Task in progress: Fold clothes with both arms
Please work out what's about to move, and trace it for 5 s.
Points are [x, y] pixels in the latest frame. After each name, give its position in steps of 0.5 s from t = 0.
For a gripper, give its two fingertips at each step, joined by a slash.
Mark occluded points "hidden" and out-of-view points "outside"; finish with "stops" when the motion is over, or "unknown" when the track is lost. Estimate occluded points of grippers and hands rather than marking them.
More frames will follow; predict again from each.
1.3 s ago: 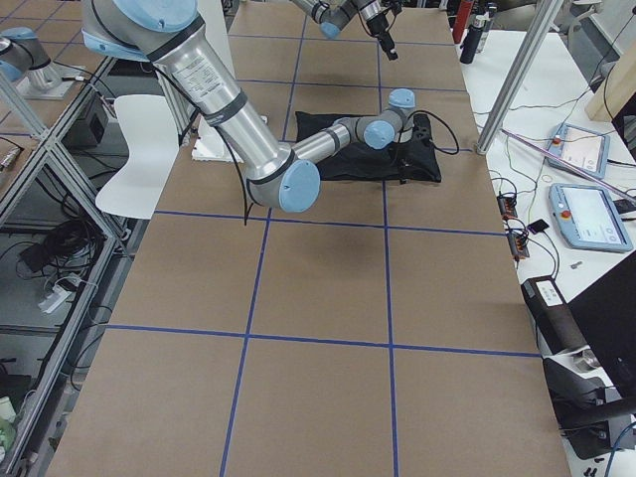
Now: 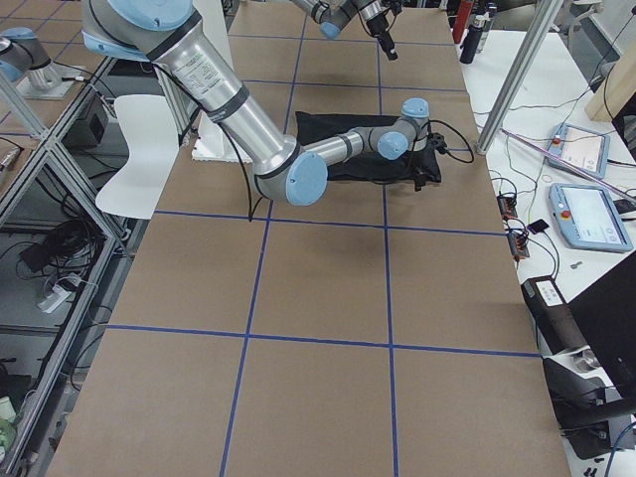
robot's left gripper: [392, 60]/[395, 59] [387, 56]/[390, 54] [357, 64]/[363, 58] [328, 88]/[336, 84] [311, 102]/[319, 102] [303, 109]/[310, 110] [297, 112]/[303, 114] [295, 114]/[301, 116] [295, 117]/[300, 119] stops
robot's right gripper: [408, 174]/[417, 190] [404, 154]/[412, 172] [381, 141]/[383, 162] [359, 135]/[358, 158] [352, 128]/[349, 152] stops

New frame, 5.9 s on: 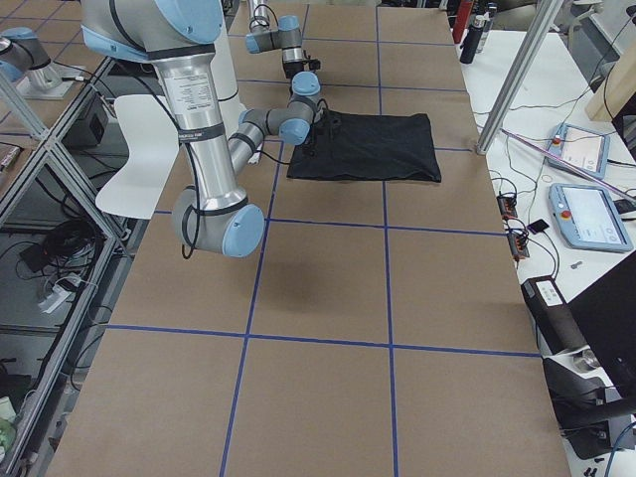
robot's right gripper: [321, 135]/[313, 155] [310, 147]/[301, 165] [308, 154]/[299, 171] [305, 159]/[295, 175] [302, 160]/[290, 175] [301, 161]/[290, 177] [301, 161]/[290, 177] [300, 165]/[290, 178] [299, 166]/[291, 176] stops

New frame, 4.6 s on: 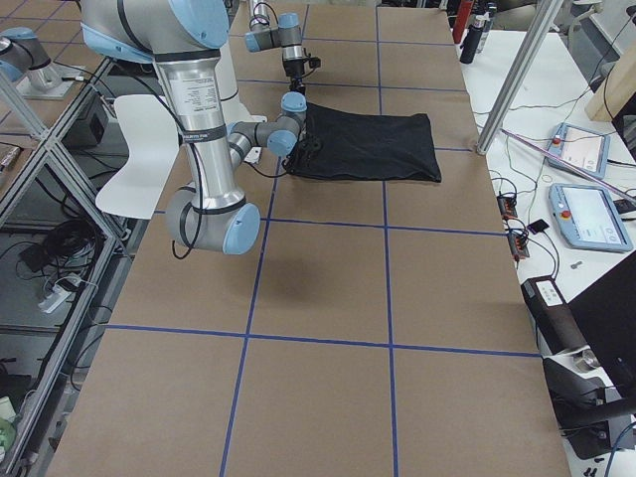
black garment: [364, 146] [364, 146] [364, 145] [359, 144] [352, 143] [344, 142] [351, 142] [362, 143] [371, 143] [375, 143] [378, 142]
robot's left gripper: [300, 111]/[301, 111] [300, 110]/[301, 110] [300, 110]/[301, 110] [299, 103]/[299, 103] [286, 99]/[286, 99] [277, 97]/[277, 97] [312, 83]/[312, 83] [359, 84]/[359, 84] [380, 94]/[380, 94] [387, 98]/[388, 98] [397, 94]/[397, 94]
robot's right gripper: [297, 166]/[292, 173] [295, 167]/[293, 171] [298, 164]/[298, 165] [294, 159]/[293, 159] [278, 150]/[277, 151] [277, 145]/[276, 146] [309, 139]/[308, 139] [348, 139]/[348, 140] [379, 143]/[379, 143] [394, 146]/[394, 146] [400, 143]/[400, 144]

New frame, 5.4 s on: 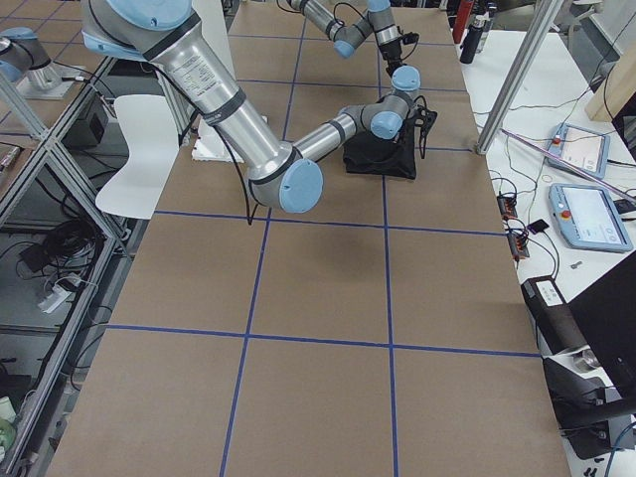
robot's left gripper: [402, 90]/[402, 90] [404, 93]/[405, 93] [406, 92]/[412, 91] [404, 88]/[415, 87] [399, 78]/[409, 77] [400, 51]/[406, 54] [398, 19]/[402, 26] [400, 1]/[400, 11] [392, 1]/[390, 12] outside/[384, 10] outside
robot's right gripper: [402, 143]/[401, 144] [403, 144]/[402, 145] [408, 141]/[404, 147] [414, 135]/[403, 153] [419, 136]/[409, 157] [417, 178]/[414, 200] [408, 223]/[410, 248] [384, 270]/[389, 301] [373, 289]/[377, 322] [356, 293]/[357, 327] [343, 296]/[343, 330]

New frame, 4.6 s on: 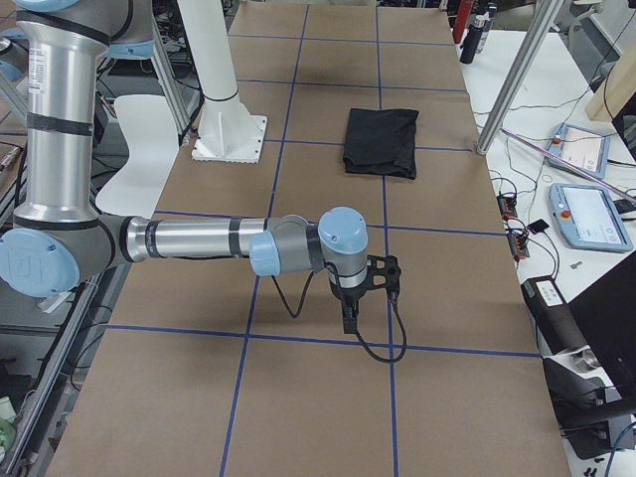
robot's left gripper: outside/[382, 6] outside outside outside stops
robot's right gripper: [352, 293]/[352, 327] [340, 297]/[339, 332] [333, 296]/[330, 331] [328, 299]/[323, 334] stops

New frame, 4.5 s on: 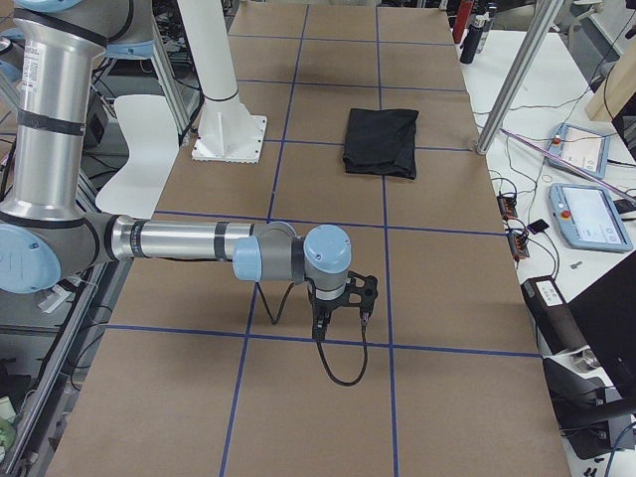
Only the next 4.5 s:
robot's right gripper: [329, 298]/[322, 332] [329, 300]/[321, 334] [330, 300]/[322, 334] [339, 297]/[336, 330] [339, 295]/[338, 329] [339, 296]/[337, 329] [343, 298]/[341, 331] stops

